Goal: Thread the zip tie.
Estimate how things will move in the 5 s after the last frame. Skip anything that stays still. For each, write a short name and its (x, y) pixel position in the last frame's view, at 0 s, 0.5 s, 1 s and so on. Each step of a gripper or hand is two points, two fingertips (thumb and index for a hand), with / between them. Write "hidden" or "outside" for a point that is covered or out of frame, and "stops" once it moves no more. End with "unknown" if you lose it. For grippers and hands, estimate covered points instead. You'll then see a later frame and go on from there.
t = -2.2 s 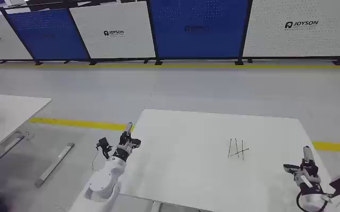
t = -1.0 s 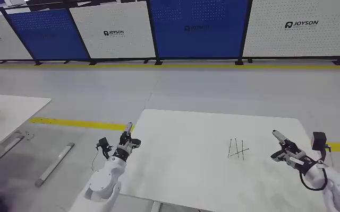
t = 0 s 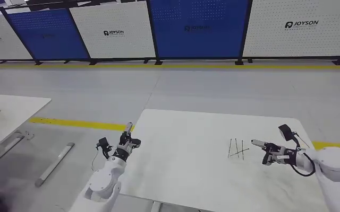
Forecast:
robot's right gripper: (252, 141)/(263, 159) (251, 140)/(262, 158) (250, 143)/(258, 157) (247, 141)/(257, 154) (242, 139)/(253, 151) (242, 139)/(253, 151) (244, 142)/(250, 149) (245, 144)/(249, 150) stops

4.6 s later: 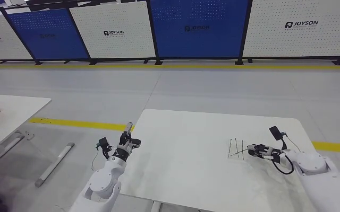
black zip tie: (239, 152) (239, 152) (239, 152) (239, 152) (239, 152) (239, 152) (238, 151) (238, 151) (240, 151) (245, 150) (249, 151)
robot's right gripper: (246, 146)/(248, 149) (246, 146)/(248, 148) (248, 147)/(248, 147) (249, 147)/(250, 147) (247, 145)/(249, 147) (246, 144)/(248, 147) (244, 144)/(247, 147) (246, 145)/(246, 146) (247, 145)/(247, 145) (252, 144)/(253, 144) (257, 146)/(258, 146)

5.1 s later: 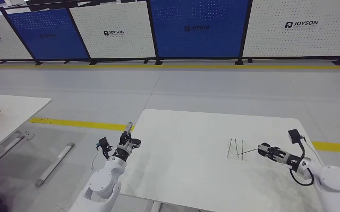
black zip tie: (249, 151) (249, 143) (239, 144) (230, 145) (222, 145) (215, 143) (208, 142) (201, 144) (196, 147) stops
robot's left gripper: (136, 139)/(130, 121) (136, 139)/(130, 121) (137, 137)/(131, 119) (151, 142)/(152, 123) (160, 143)/(161, 123) (166, 143)/(169, 124) (166, 144)/(169, 124) (174, 147)/(177, 126) (178, 150)/(180, 128) (185, 154)/(181, 127) (191, 154)/(185, 126)
robot's right gripper: (257, 146)/(257, 147) (260, 138)/(260, 138) (254, 139)/(254, 139) (236, 141)/(236, 141) (225, 138)/(225, 138) (222, 138)/(222, 138) (212, 137)/(212, 137) (205, 140)/(205, 140) (203, 142)/(203, 141) (198, 145)/(199, 145) (199, 143)/(200, 142)

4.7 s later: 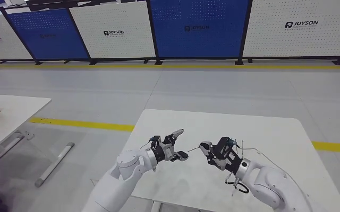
robot's left gripper: (187, 154)/(182, 127) (191, 154)/(185, 126) (195, 156)/(188, 128) (197, 155)/(191, 130) (196, 143)/(196, 142) (197, 148)/(195, 138) (198, 155)/(192, 131) (198, 143)/(198, 142) (197, 143)/(197, 142) (198, 149)/(195, 135) (196, 141)/(196, 141)

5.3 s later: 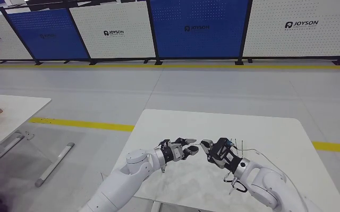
black zip tie: (197, 144) (198, 145) (197, 144) (197, 144) (197, 144) (197, 144) (197, 145) (192, 144) stops
robot's left gripper: (197, 144)/(196, 139) (198, 149)/(195, 135) (197, 142)/(197, 142) (198, 150)/(195, 134) (197, 142)/(197, 142) (198, 142)/(198, 142) (197, 143)/(197, 142) (186, 135)/(186, 135) (187, 138)/(187, 138) stops
robot's right gripper: (199, 143)/(200, 142) (199, 143)/(200, 142) (199, 143)/(200, 142) (199, 143)/(200, 142) (199, 143)/(200, 142) (199, 143)/(200, 143) (194, 156)/(209, 136) (202, 150)/(224, 132) (203, 150)/(223, 136) (206, 146)/(218, 146) (202, 147)/(208, 150)

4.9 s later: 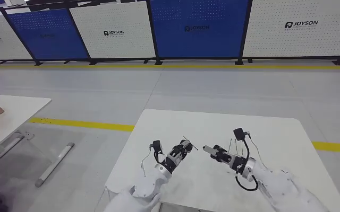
black zip tie: (191, 143) (193, 143) (195, 144) (196, 144) (197, 145) (198, 148) (198, 150) (199, 152) stops
robot's left gripper: (189, 139)/(189, 139) (190, 139)/(190, 139) (195, 141)/(194, 141) (194, 140)/(194, 140) (194, 141)/(194, 141) (192, 148)/(189, 135) (190, 150)/(194, 141) (191, 153)/(199, 147) (195, 156)/(200, 150) (199, 152)/(201, 149) (201, 156)/(203, 154)
robot's right gripper: (204, 148)/(211, 150) (204, 147)/(207, 151) (201, 147)/(204, 150) (198, 149)/(200, 151) (199, 150)/(199, 150) (204, 154)/(204, 154) (204, 159)/(204, 159) stops

